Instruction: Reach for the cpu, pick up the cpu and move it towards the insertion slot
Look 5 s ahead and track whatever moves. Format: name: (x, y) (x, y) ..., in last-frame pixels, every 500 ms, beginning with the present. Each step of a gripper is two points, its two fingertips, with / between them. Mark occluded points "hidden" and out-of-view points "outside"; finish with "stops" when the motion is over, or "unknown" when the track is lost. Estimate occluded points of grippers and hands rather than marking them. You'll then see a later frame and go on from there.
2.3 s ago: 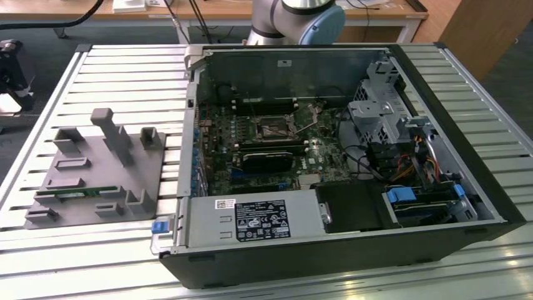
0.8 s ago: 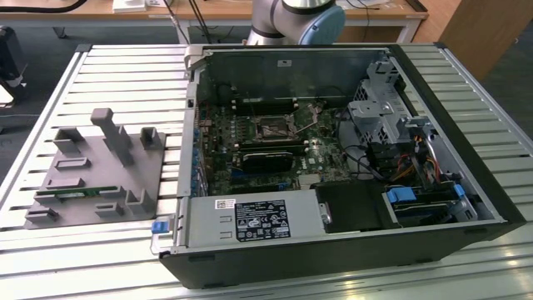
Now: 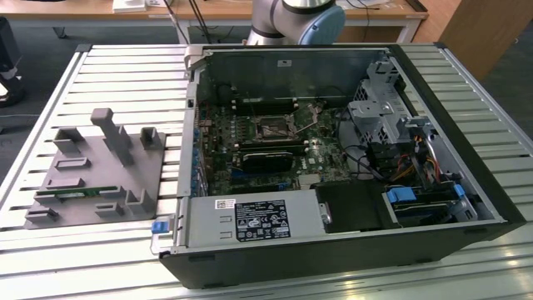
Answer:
square silver CPU: (0, 90) (0, 85) (0, 79) (3, 76) (8, 75) (12, 75) (19, 74) (28, 73) (39, 72) (52, 71) (66, 70)
gripper: (16, 91)/outside (7, 80)/outside (15, 78)/outside (27, 78)/outside (34, 78)/outside (37, 77)/(1, 79) (43, 77)/(7, 78) (52, 76)/(17, 77) (62, 74)/(27, 76) (76, 74)/(41, 75) (88, 73)/(54, 74)

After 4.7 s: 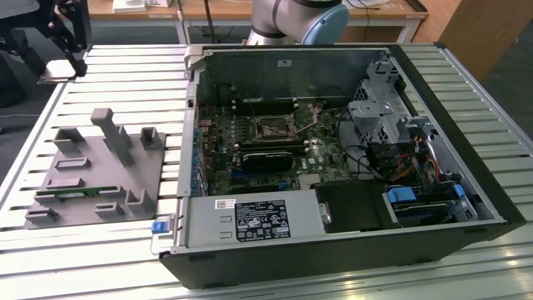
square silver CPU: (57, 71) (72, 70) (85, 69) (98, 67) (111, 66) (125, 65) (139, 63) (153, 61) (166, 60) (178, 58) (190, 56)
gripper: (81, 73)/(46, 75) (94, 73)/(60, 74) (106, 72)/(72, 73) (119, 71)/(86, 72) (132, 70)/(99, 71) (144, 67)/(112, 68) (159, 66)/(127, 67) (172, 65)/(141, 66) (184, 63)/(153, 64) (195, 62)/(165, 63) (207, 60)/(177, 62)

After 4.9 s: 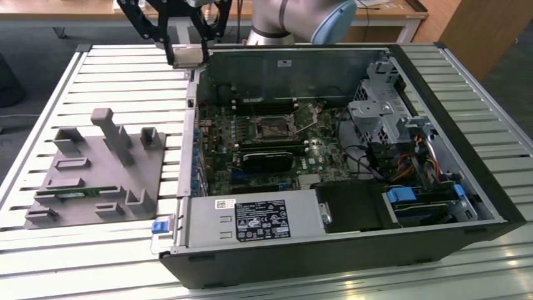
square silver CPU: (188, 57) (199, 55) (208, 53) (217, 52) (225, 49) (234, 47) (246, 45) (258, 44) (268, 42) (280, 40) (288, 39)
gripper: (205, 61)/(175, 62) (216, 59)/(186, 60) (225, 57)/(196, 58) (232, 55)/(203, 56) (240, 53)/(211, 54) (248, 50)/(220, 51) (257, 48)/(230, 49) (271, 46)/(245, 47) (282, 45)/(256, 46) (292, 44)/(267, 45) (301, 43)/(276, 44)

